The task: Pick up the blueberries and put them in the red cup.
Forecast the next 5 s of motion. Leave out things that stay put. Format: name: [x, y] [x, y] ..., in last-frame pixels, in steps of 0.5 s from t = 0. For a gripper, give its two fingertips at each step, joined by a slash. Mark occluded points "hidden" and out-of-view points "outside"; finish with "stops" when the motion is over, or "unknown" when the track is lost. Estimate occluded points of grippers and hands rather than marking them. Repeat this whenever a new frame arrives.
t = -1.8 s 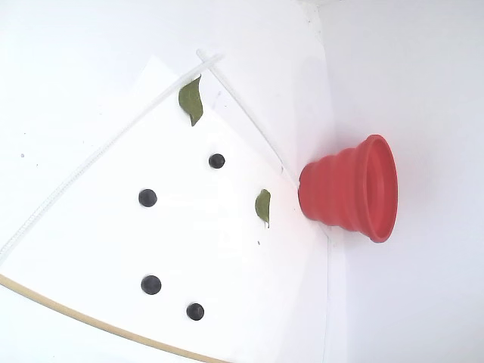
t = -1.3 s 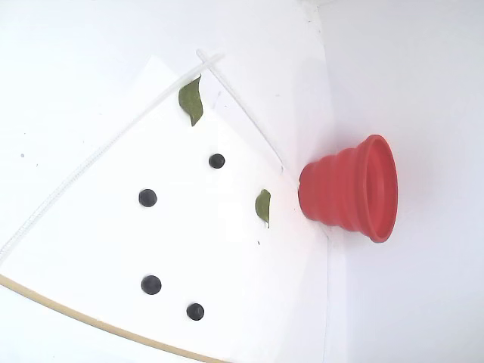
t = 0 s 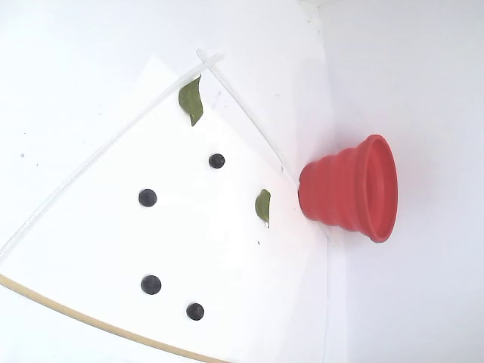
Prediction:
black gripper with pink tips: outside outside outside outside outside outside [275, 354]/[295, 358] [262, 347]/[284, 350] [241, 336]/[266, 337] [216, 331]/[242, 331] [194, 330]/[221, 330]

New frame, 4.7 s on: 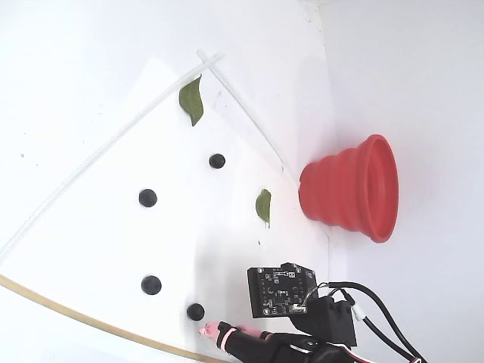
black gripper with pink tips: [204, 330]/[231, 330] [188, 330]/[215, 330] [185, 321]/[213, 321] [181, 316]/[208, 317] [177, 311]/[203, 313] [175, 307]/[200, 309] [179, 306]/[199, 309] [180, 314]/[197, 315] [196, 317]/[211, 318] [226, 308]/[240, 311] [265, 294]/[278, 298]

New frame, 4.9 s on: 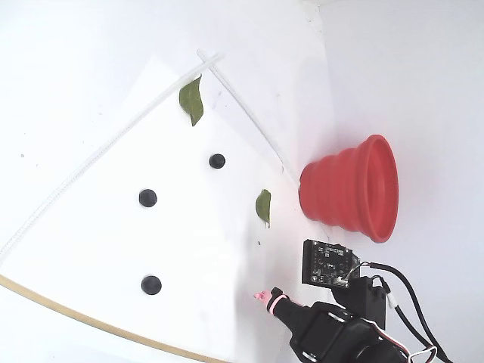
dark blueberry: hidden hidden [340, 273] [360, 263] [392, 250] [403, 242] hidden hidden hidden hidden hidden
black gripper with pink tips: [259, 296]/[272, 300] [288, 285]/[299, 291] [319, 269]/[328, 277] [352, 252]/[359, 262] [384, 237]/[390, 248] [396, 228]/[401, 241] [395, 223]/[400, 237] [391, 219]/[397, 233] [388, 214]/[395, 229] [376, 220]/[386, 237] [356, 231]/[369, 248]

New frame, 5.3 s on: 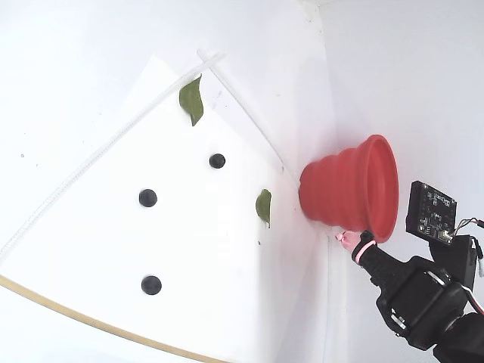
black gripper with pink tips: [341, 237]/[357, 254] [306, 254]/[329, 264] [266, 273]/[297, 274] [230, 294]/[264, 289] [205, 303]/[240, 297] [184, 304]/[222, 298] [164, 306]/[203, 299] [152, 306]/[191, 301] [143, 303]/[181, 299] [136, 295]/[174, 292] [130, 288]/[168, 284]

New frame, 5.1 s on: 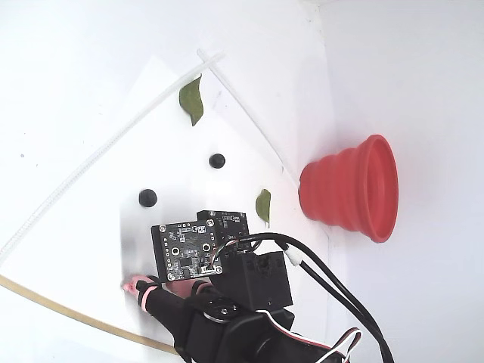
dark blueberry: [151, 285] hidden hidden hidden hidden hidden hidden hidden hidden hidden [369, 237]
black gripper with pink tips: [129, 287]/[166, 283] [128, 284]/[163, 282] [130, 284]/[163, 282] [137, 287]/[168, 285] [143, 289]/[172, 288] [171, 283]/[198, 282] [201, 276]/[224, 276] [236, 266]/[256, 267] [284, 247]/[298, 253] [313, 236]/[324, 244] [353, 225]/[360, 237]

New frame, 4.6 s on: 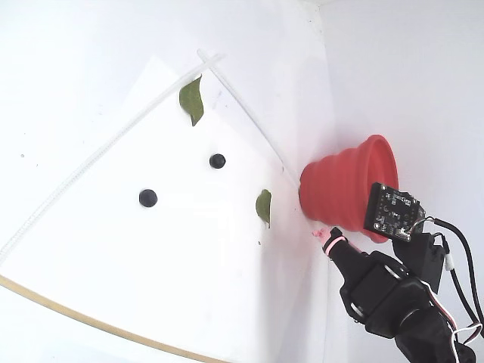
dark blueberry: hidden [369, 237] [378, 231] [388, 226] [397, 221] [396, 216] hidden hidden hidden hidden hidden
black gripper with pink tips: [318, 234]/[329, 243] [361, 223]/[368, 235] [372, 218]/[378, 230] [382, 212]/[387, 225] [392, 206]/[396, 220] [396, 199]/[401, 217] [394, 191]/[400, 211] [385, 183]/[394, 205] [355, 181]/[368, 204] [317, 183]/[335, 205] [296, 181]/[316, 202]

